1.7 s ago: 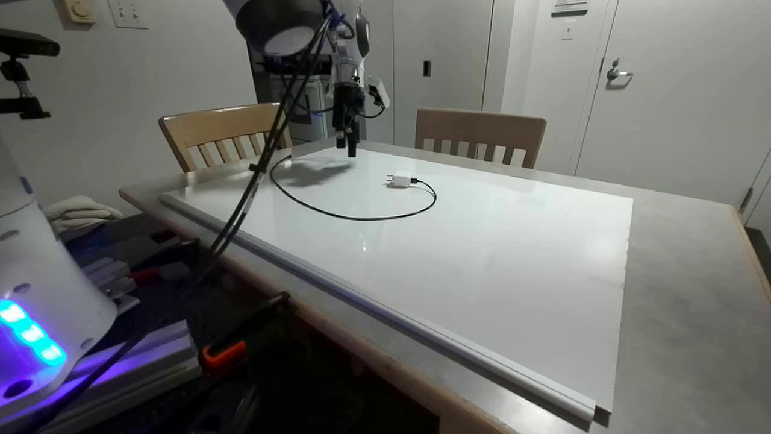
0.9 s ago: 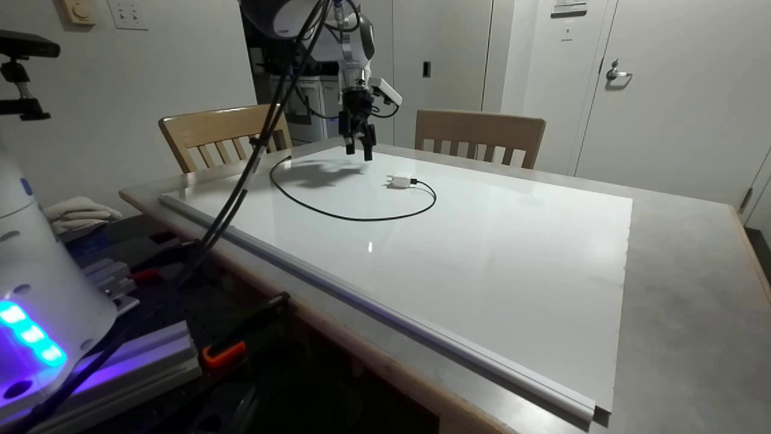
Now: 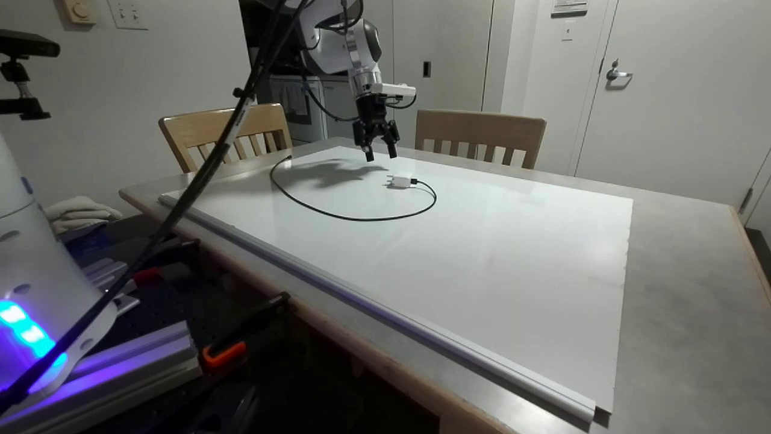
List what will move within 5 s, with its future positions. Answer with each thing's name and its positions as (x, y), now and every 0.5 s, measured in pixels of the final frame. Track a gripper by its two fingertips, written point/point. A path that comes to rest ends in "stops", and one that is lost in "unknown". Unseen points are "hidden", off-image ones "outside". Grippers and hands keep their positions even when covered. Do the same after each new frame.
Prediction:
gripper: (392, 157)/(372, 161) (412, 158)/(390, 167) (409, 159)/(389, 168) (403, 154)/(385, 163) (397, 155)/(379, 162) (392, 159)/(373, 166) (395, 160)/(374, 166) (393, 161)/(372, 166) (389, 159)/(367, 160) (397, 156)/(375, 159) (406, 158)/(384, 165)

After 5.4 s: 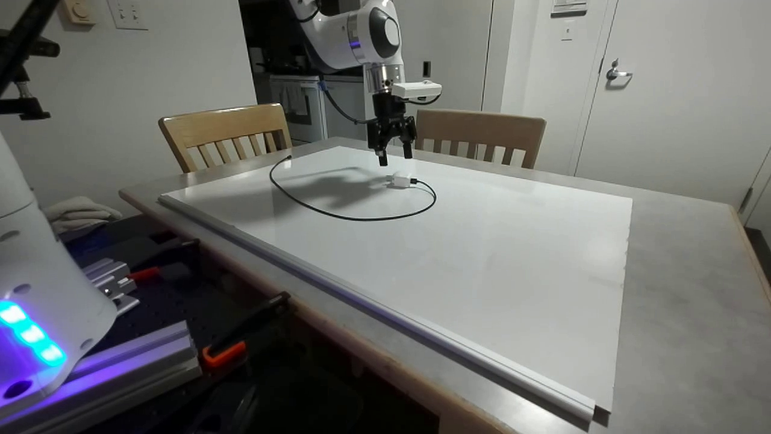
gripper: (407, 158)/(386, 165) (416, 160)/(398, 169) (410, 170)/(393, 179) (405, 171)/(387, 179) (413, 170)/(395, 179) (418, 163)/(401, 177) (412, 169)/(393, 182) (409, 163)/(392, 177) (400, 166)/(382, 180) (411, 170)/(397, 184) (412, 167)/(402, 182)

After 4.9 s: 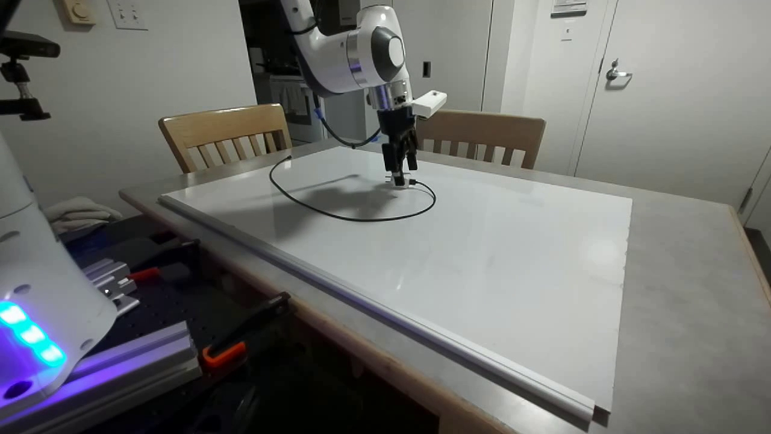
white charger plug: (400, 182) (400, 182) (400, 182) (405, 182) (422, 184) (429, 186) (429, 186) (443, 190) (458, 197) (469, 201) (485, 207)
black cable: (340, 215) (340, 215) (340, 215) (341, 216) (346, 220) (348, 222) (348, 222) (352, 224) (357, 226) (360, 227) (365, 228)
gripper: (412, 169)/(402, 183) (410, 167)/(401, 182) (408, 171)/(399, 186) (412, 176)/(406, 186) (432, 180)/(420, 190) (438, 181)/(423, 191) (438, 181)/(423, 191) (450, 185)/(433, 194) (472, 194)/(453, 203) (472, 194)/(453, 203) (490, 201)/(467, 208)

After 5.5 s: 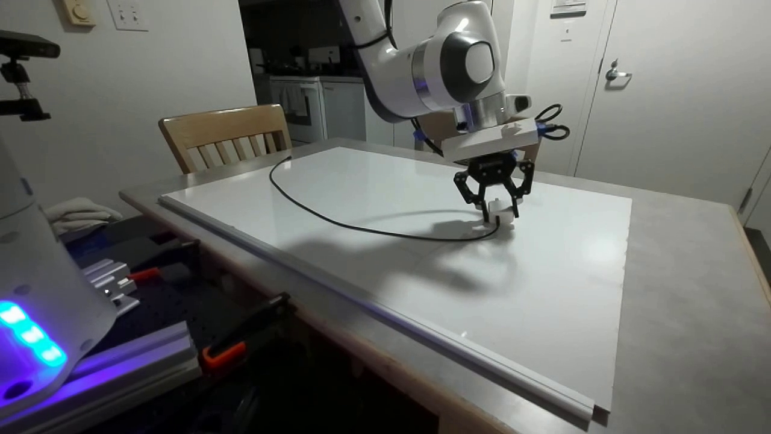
white charger plug: (500, 212) (503, 214) (508, 218) (511, 218) (517, 219) (515, 217) (515, 218) (528, 225) (540, 235) (545, 243) (546, 248)
gripper: (514, 213)/(488, 217) (519, 216)/(493, 218) (521, 218)/(496, 219) (524, 219)/(501, 215) (527, 225)/(510, 214) (524, 224)/(508, 214) (520, 225)/(505, 214) (525, 233)/(518, 219) (533, 243)/(529, 228) (539, 250)/(535, 235) (538, 261)/(534, 241)

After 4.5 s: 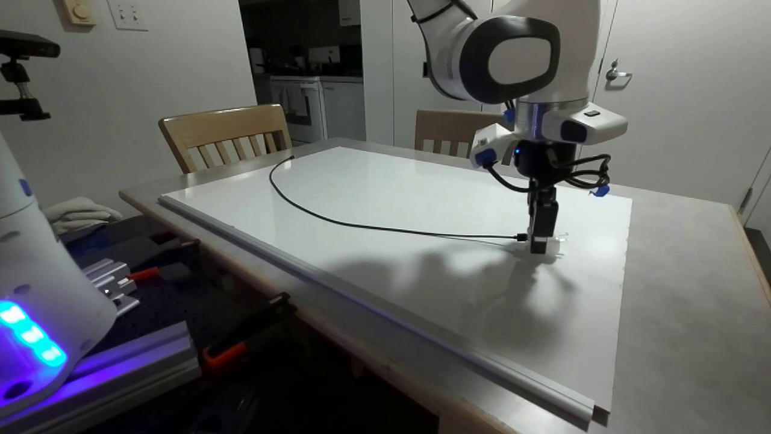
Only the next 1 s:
gripper: (539, 250)/(535, 235) (538, 262)/(534, 240) (545, 271)/(539, 243)

